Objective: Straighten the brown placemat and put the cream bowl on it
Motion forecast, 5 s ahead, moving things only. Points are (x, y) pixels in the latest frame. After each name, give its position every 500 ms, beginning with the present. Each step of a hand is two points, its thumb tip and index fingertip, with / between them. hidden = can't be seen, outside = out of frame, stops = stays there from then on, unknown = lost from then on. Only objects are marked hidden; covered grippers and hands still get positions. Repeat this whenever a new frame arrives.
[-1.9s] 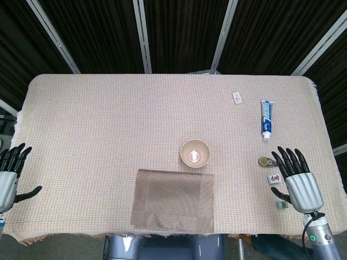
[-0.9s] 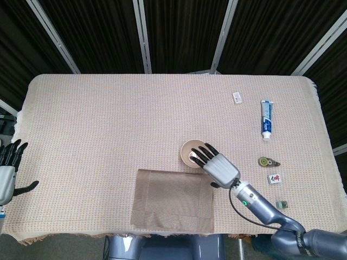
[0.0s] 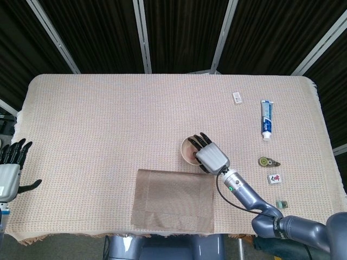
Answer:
cream bowl: (195, 151) (246, 136) (268, 141) (263, 146) stops
left robot hand: (41, 180)/(31, 142) (44, 183)/(35, 144) (45, 183)/(37, 144) (47, 185)/(40, 146) (69, 193)/(68, 158) (116, 207)/(123, 185) (137, 213)/(146, 197) (139, 214)/(149, 198) (141, 215)/(152, 199) (142, 215)/(153, 199) (145, 210)/(152, 199)
right robot hand: (200, 165)/(195, 154) (246, 153)/(244, 141) (267, 157)/(265, 144) (269, 164)/(263, 143) (271, 174)/(269, 138) (277, 183)/(278, 147) (281, 185)/(283, 149) (282, 184)/(285, 148) stops

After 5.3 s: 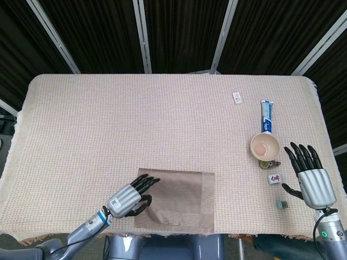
brown placemat: (175, 200) (174, 189) (160, 167) (155, 165) stops
left robot hand: (148, 204)/(150, 199) (140, 141)/(143, 136) (110, 128)/(110, 117) (88, 142)/(83, 105) (63, 165)/(56, 126) (57, 176)/(48, 137) (58, 177)/(50, 138) (58, 178)/(50, 139) (58, 178)/(51, 139) (59, 179)/(52, 140) (60, 180)/(53, 141)
right robot hand: (282, 184)/(285, 147) (284, 184)/(287, 146) (282, 184)/(283, 147) (272, 190)/(268, 154) (239, 206)/(217, 177) (215, 209)/(188, 185) (206, 206)/(180, 184) (201, 203)/(176, 181) (197, 199)/(177, 181) (197, 197)/(185, 185) (203, 195)/(196, 186)

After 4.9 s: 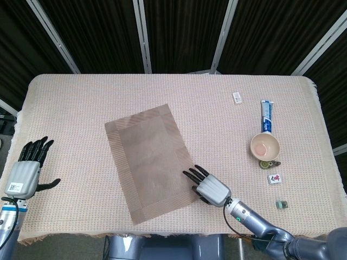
brown placemat: (154, 162) (163, 163) (182, 152) (186, 147) (187, 145) (187, 145) (187, 145) (187, 145) (187, 145) (188, 147) (191, 150)
left robot hand: (60, 180)/(53, 141) (60, 179)/(54, 140) (59, 177)/(52, 139) (59, 177)/(53, 139) (74, 176)/(76, 140) (98, 170)/(107, 141) (121, 162)/(133, 142) (127, 160)/(137, 145) (131, 159)/(139, 148) (135, 160)/(139, 155) (144, 167)/(146, 165)
right robot hand: (200, 197)/(193, 188) (215, 186)/(208, 178) (230, 140)/(225, 134) (239, 126)/(227, 105) (263, 141)/(256, 108) (278, 164)/(281, 127) (279, 182)/(288, 145) (281, 180)/(292, 142) (281, 179)/(293, 142) (280, 180)/(292, 142) (279, 181)/(291, 144)

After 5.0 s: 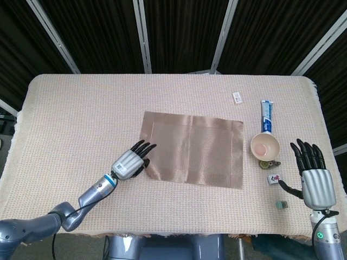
cream bowl: (265, 147) (265, 147) (265, 147) (265, 147) (265, 147) (265, 147) (265, 147) (265, 147) (265, 147) (246, 145) (219, 150)
brown placemat: (191, 150) (188, 163) (176, 172) (166, 177) (161, 178) stops
left robot hand: (144, 167)/(146, 165) (151, 197)/(153, 196) (135, 204)/(138, 203) (118, 203)/(121, 202) (106, 210)/(121, 194) (90, 199)/(103, 169) (70, 174)/(67, 136) (61, 167)/(54, 128) (60, 166)/(52, 127) (62, 168)/(54, 128) (63, 169)/(56, 129)
right robot hand: (279, 181)/(291, 144) (277, 183)/(288, 145) (277, 183)/(288, 145) (277, 183)/(288, 145) (277, 184)/(289, 146) (274, 182)/(282, 144) (268, 177)/(269, 139) (258, 172)/(254, 145) (257, 163)/(256, 152) (246, 161)/(246, 154) (223, 166)/(222, 158)

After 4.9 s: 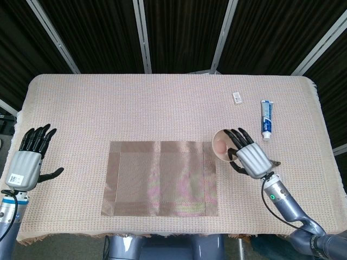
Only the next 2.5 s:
cream bowl: (228, 145) (182, 168) (169, 177) (164, 183) stops
left robot hand: (63, 168)/(56, 129) (63, 169)/(56, 129) (61, 168)/(54, 129) (62, 169)/(54, 129) (62, 170)/(55, 131) (59, 178)/(51, 140)
right robot hand: (231, 162)/(230, 154) (193, 181)/(186, 173) (179, 188)/(171, 181) (176, 193)/(166, 186) (191, 191)/(163, 173) (253, 177)/(245, 143)

